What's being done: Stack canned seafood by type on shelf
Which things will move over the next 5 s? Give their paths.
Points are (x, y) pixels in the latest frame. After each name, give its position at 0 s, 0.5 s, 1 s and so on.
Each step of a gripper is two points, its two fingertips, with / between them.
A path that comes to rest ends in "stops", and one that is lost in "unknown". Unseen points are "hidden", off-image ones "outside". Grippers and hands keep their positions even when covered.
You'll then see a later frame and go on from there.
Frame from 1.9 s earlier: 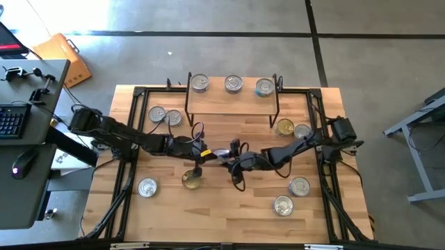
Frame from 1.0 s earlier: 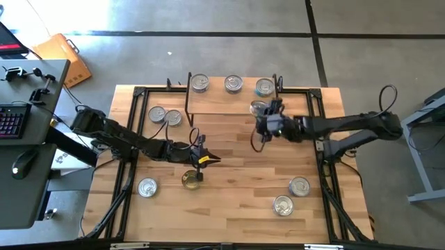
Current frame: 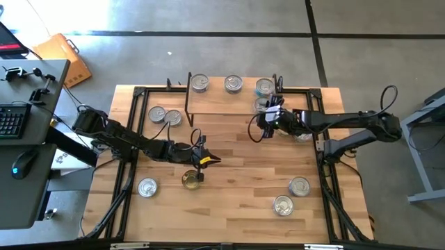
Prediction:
silver can: (299, 187) (299, 187) (299, 187) (299, 187) (296, 184) (283, 173) (277, 167) stops
gold can with green label: (284, 127) (284, 127) hidden (284, 127) (284, 127) (284, 127) (284, 127) (284, 127) (284, 127) (283, 129) (275, 140)
robot's left gripper: (221, 160)/(221, 162) (221, 160)/(221, 161) (221, 160)/(221, 161) (221, 160)/(221, 161) (221, 160)/(221, 161) (212, 157)/(212, 158) (214, 160)/(214, 161) stops
robot's right gripper: (258, 116)/(260, 105) (263, 108)/(266, 100) (249, 129)/(251, 120) (277, 184)/(278, 175) (299, 192)/(304, 186) (282, 177)/(287, 172) (271, 172)/(275, 166) (271, 164)/(275, 157) (285, 137)/(289, 134) (282, 134)/(282, 134) (263, 156)/(263, 156)

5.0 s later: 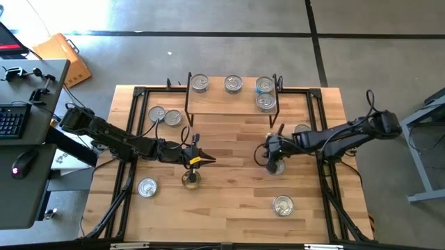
gold can with green label: (275, 140) (264, 138) (260, 137) (255, 138) (249, 134) (246, 133) (239, 132) (238, 131) (237, 132) (237, 132) (238, 140)
robot's left gripper: (216, 160)/(216, 161) (216, 160)/(216, 161) (216, 161)/(216, 162) (216, 161)/(216, 162) (216, 161)/(216, 162) (216, 161)/(216, 162) (215, 161)/(215, 162) (222, 154)/(222, 155) (227, 140)/(229, 150) (230, 132)/(235, 142) (234, 137)/(238, 144)
robot's right gripper: (263, 156)/(263, 156) (261, 146)/(261, 146) (273, 147)/(275, 137) (263, 146)/(266, 136) (257, 148)/(260, 139) (250, 146)/(254, 137) (242, 172)/(243, 161) (247, 162)/(251, 152) (246, 162)/(251, 152) stops

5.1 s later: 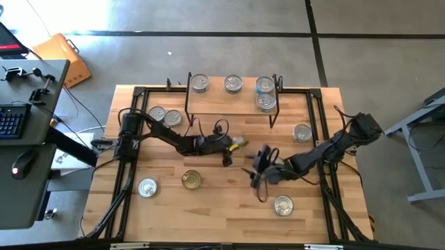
gold can with green label: (238, 142) (228, 157) (221, 169) (223, 168) (225, 167) (223, 162) (219, 154) (218, 156) (219, 161) (218, 164) (217, 170)
robot's left gripper: (237, 143)/(238, 148) (221, 169)/(218, 173) (220, 167)/(217, 170) (221, 167)/(218, 169) (220, 160)/(215, 164) (203, 135)/(202, 145) (197, 143)/(198, 154) (217, 152)/(218, 162) (221, 157)/(221, 163) (217, 160)/(217, 166) (217, 166)/(216, 172)
robot's right gripper: (242, 168)/(245, 157) (239, 192)/(238, 181) (237, 169)/(233, 169) (229, 170)/(223, 174) (229, 166)/(228, 164) (232, 149)/(233, 145) (218, 158)/(217, 152) (224, 162)/(224, 156) (224, 164)/(224, 158) (231, 172)/(231, 160) (231, 178)/(231, 166)

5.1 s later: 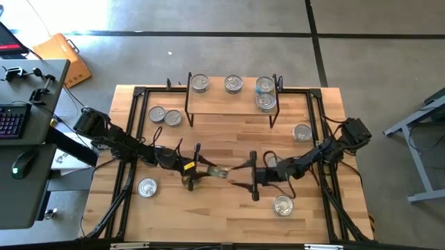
gold can with green label: (218, 172) (220, 175) (223, 172) (226, 168) (232, 149) (232, 113) (232, 104) stops
robot's left gripper: (217, 167)/(216, 173) (220, 170)/(218, 176) (221, 162)/(220, 169) (215, 160)/(215, 168) (193, 149)/(194, 157) (195, 150)/(196, 157) (195, 150)/(196, 157) (195, 150)/(196, 157) (196, 150)/(197, 157) (197, 150)/(199, 158) (209, 161)/(208, 169)
robot's right gripper: (232, 182)/(231, 169) (226, 184)/(225, 172) (225, 175)/(226, 164) (227, 173)/(228, 167) (236, 158)/(237, 152) (235, 115)/(236, 109) (233, 118)/(233, 109) (232, 112)/(235, 100) (233, 120)/(238, 108) (272, 186)/(273, 174) (272, 174)/(273, 169)

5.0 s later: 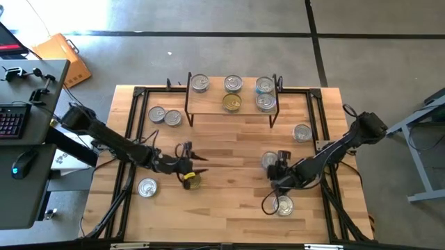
silver can: (270, 161) (252, 160) (233, 156) (234, 156) (236, 156) (224, 142) (212, 128) (202, 114) (198, 104) stops
robot's left gripper: (209, 161)/(208, 169) (218, 166)/(217, 173) (219, 162)/(218, 170) (229, 162)/(227, 169) (231, 162)/(230, 164) (226, 162)/(226, 162) (216, 151)/(216, 151) (204, 120)/(204, 120) (200, 108)/(200, 110) (201, 111)/(202, 116) (219, 151)/(219, 153)
robot's right gripper: (272, 174)/(273, 169) (251, 169)/(251, 169) (225, 163)/(225, 163) (242, 163)/(242, 163) (247, 166)/(247, 166) (247, 166)/(247, 166) (248, 166)/(248, 166) (248, 165)/(248, 165) (248, 165)/(248, 165) (248, 165)/(248, 165) (265, 160)/(265, 160)

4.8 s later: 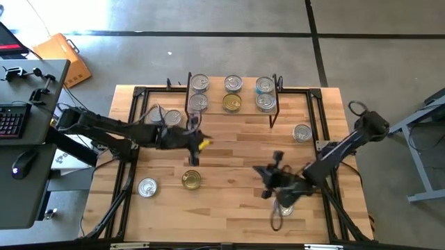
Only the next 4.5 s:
silver can: (302, 133) (302, 133) (302, 133) (302, 133) (302, 133) (302, 133) (302, 133) hidden (292, 137) (261, 158)
robot's left gripper: (213, 138)/(213, 141) (227, 164)/(227, 166) (202, 155)/(202, 155) (169, 149)/(170, 149) (185, 158)/(186, 161) (201, 161)/(202, 166) (197, 154)/(198, 157) stops
robot's right gripper: (253, 165)/(253, 165) (266, 165)/(266, 165) (258, 166)/(258, 166) (250, 159)/(250, 159) (250, 152)/(250, 152) (268, 149)/(268, 149) (296, 141)/(300, 136) (292, 140)/(297, 134) (288, 146)/(293, 140) (263, 173)/(263, 165)

